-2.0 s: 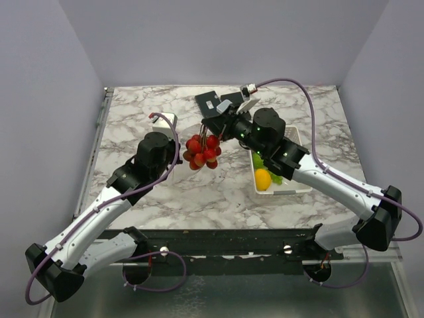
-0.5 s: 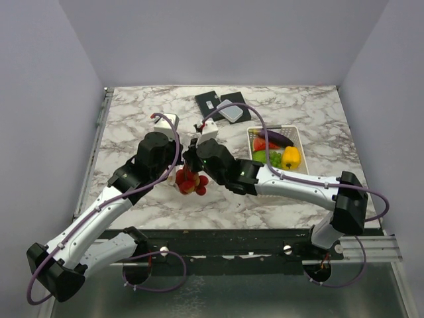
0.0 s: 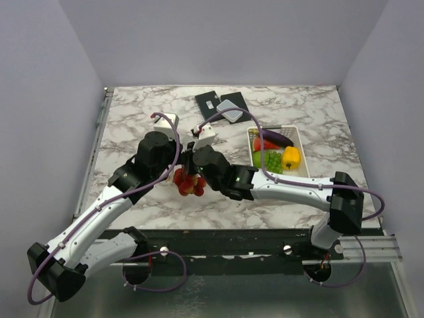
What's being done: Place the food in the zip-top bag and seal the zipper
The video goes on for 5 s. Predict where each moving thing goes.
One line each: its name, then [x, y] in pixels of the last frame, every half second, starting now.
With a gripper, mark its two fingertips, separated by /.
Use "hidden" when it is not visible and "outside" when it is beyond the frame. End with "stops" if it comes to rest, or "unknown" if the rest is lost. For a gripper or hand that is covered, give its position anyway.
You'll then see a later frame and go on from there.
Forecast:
red fruit bunch: [189, 182] [195, 168] [201, 154] [204, 159] [208, 164] [203, 176] [201, 180] [201, 180] [202, 180] [207, 181] [215, 180]
clear zip-top bag: [182, 169] [189, 159] [197, 150] [201, 156] [205, 163] [202, 170] [201, 171] [200, 171] [202, 172] [206, 173] [214, 176]
robot's left gripper: [183, 145]/[183, 145] [181, 141]/[181, 141] [194, 147]/[194, 147] [201, 154]/[201, 154] [204, 152]/[204, 152] [200, 147]/[200, 147] [199, 147]/[199, 147] [199, 146]/[199, 146] [198, 146]/[198, 146] [193, 147]/[193, 147] [195, 156]/[195, 156]
robot's right gripper: [182, 155]/[182, 155] [184, 147]/[184, 147] [202, 129]/[202, 129] [210, 127]/[210, 127] [203, 131]/[212, 132] [211, 130]/[221, 130] [222, 162]/[232, 161] [216, 174]/[226, 173] [218, 174]/[218, 174] [227, 171]/[227, 171] [231, 164]/[231, 164]

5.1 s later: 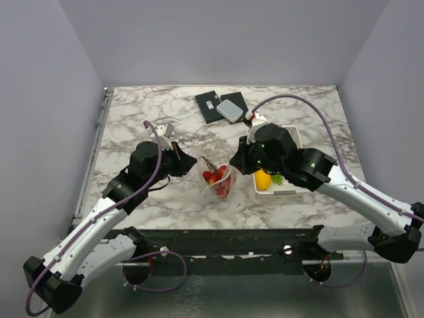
red fruit bunch: [217, 180] [215, 177] [199, 174] [183, 171] stops
clear zip-top bag: [216, 177] [214, 173] [203, 168] [191, 164] stops
robot's left gripper: [196, 159]/[196, 159] [192, 153]/[192, 153] [178, 130]/[178, 130] [179, 139]/[179, 139] [186, 149]/[186, 149] stops
robot's right gripper: [232, 161]/[232, 161] [234, 155]/[234, 155] [216, 148]/[216, 148] [214, 150]/[214, 150] [221, 160]/[223, 159] [238, 149]/[250, 147] [269, 153]/[287, 152] [276, 157]/[295, 157] [278, 154]/[296, 154] [286, 154]/[292, 154] [286, 151]/[297, 151]

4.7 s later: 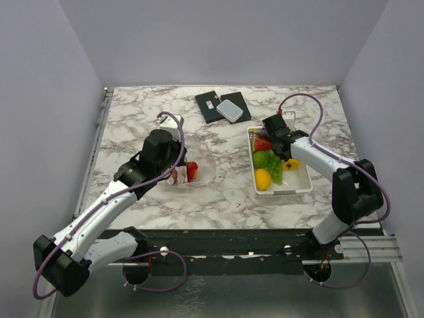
yellow bell pepper: [290, 160] [290, 160] [290, 160] [290, 160] [289, 160] [287, 160] [285, 157] [271, 145] [238, 153] [214, 158] [199, 162]
robot's right gripper: [289, 151]/[290, 151] [283, 149]/[299, 149] [281, 151]/[299, 151] [281, 155]/[301, 157] [279, 155]/[299, 157] [277, 156]/[294, 159] [279, 152]/[297, 155] [261, 141]/[279, 141] [226, 154]/[241, 149] [199, 161]/[213, 154] [190, 163]/[204, 157]

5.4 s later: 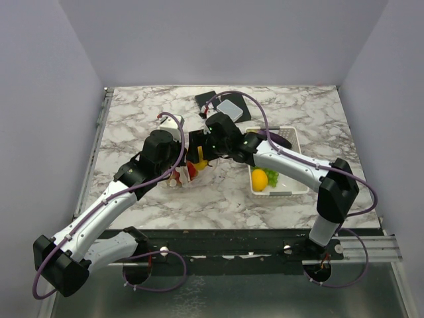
yellow lemon: [259, 180] [259, 180] [259, 180] [259, 180] [259, 180] [259, 180] [259, 180] [259, 180] [260, 164] [236, 158] [211, 157]
robot's right gripper: [187, 158]/[203, 154] [188, 158]/[206, 153] [210, 153]/[229, 148] [242, 163]/[263, 160] [260, 177]/[279, 176] [256, 179]/[274, 180] [253, 178]/[269, 179] [256, 178]/[269, 179] [257, 163]/[270, 163] [235, 159]/[246, 156] [207, 160]/[218, 156]

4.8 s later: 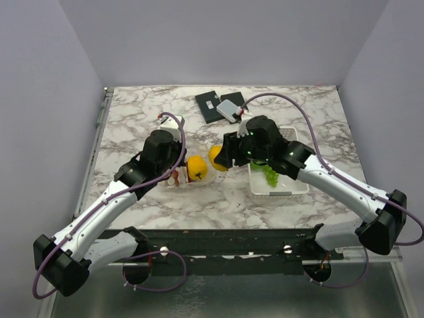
red fruit bunch: [182, 175] [181, 175] [180, 175] [180, 176] [180, 176] [180, 176] [180, 176] [180, 176] [190, 174] [206, 171] [208, 169]
clear zip-top bag: [191, 166] [191, 166] [190, 166] [189, 166] [189, 166] [190, 166] [190, 166] [190, 165] [195, 162] [202, 160] [204, 162]
yellow bell pepper: [197, 167] [197, 167] [197, 165] [197, 165] [197, 165] [196, 169] [196, 169] [195, 168] [199, 164] [205, 163] [208, 167]
yellow lemon: [219, 158] [200, 155] [195, 151] [193, 150] [192, 150] [189, 150] [189, 150] [187, 151] [192, 150] [204, 148] [206, 150]
robot's left gripper: [186, 149]/[186, 149] [186, 149]/[186, 149] [187, 150]/[187, 150] [188, 151]/[188, 151] [188, 151]/[188, 151] [188, 151]/[188, 151] [188, 151]/[188, 151] [187, 151]/[187, 151] [181, 146]/[181, 146] [184, 149]/[184, 149] [185, 160]/[185, 160]
robot's right gripper: [217, 159]/[228, 155] [198, 158]/[209, 154] [192, 153]/[204, 150] [187, 145]/[202, 144] [191, 149]/[207, 148] [202, 153]/[217, 151] [211, 169]/[223, 168] [212, 167]/[213, 167] [213, 154]/[213, 154] [219, 154]/[219, 154] [220, 157]/[220, 157]

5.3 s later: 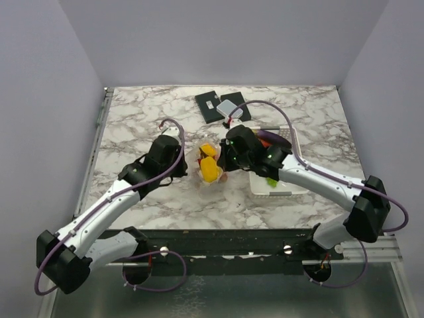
red fruit bunch: [210, 168] [208, 170] [197, 175] [186, 178] [184, 177] stops
clear zip-top bag: [205, 164] [205, 166] [200, 167] [194, 167] stops
yellow bell pepper: [209, 169] [208, 173] [202, 175] [197, 175] [195, 175] stops
yellow lemon: [207, 151] [205, 157] [199, 159] [192, 158] stops
round green fruit: hidden hidden hidden [258, 161] [258, 161] [258, 161] [258, 161] [259, 160] [261, 155] [250, 147] [221, 157]
robot's left gripper: [187, 165]/[187, 165] [185, 148]/[185, 148] [185, 155]/[185, 155] [186, 147]/[186, 147] [186, 147]/[186, 147] [182, 149]/[182, 149] stops
robot's right gripper: [219, 163]/[219, 163] [221, 148]/[221, 148] [219, 158]/[220, 158] [226, 148]/[240, 145] [252, 148]/[270, 147] [257, 154]/[276, 154] [251, 157]/[269, 158] [252, 159]/[267, 159] [256, 152]/[271, 153] [250, 147]/[264, 146] [218, 163]/[230, 156]

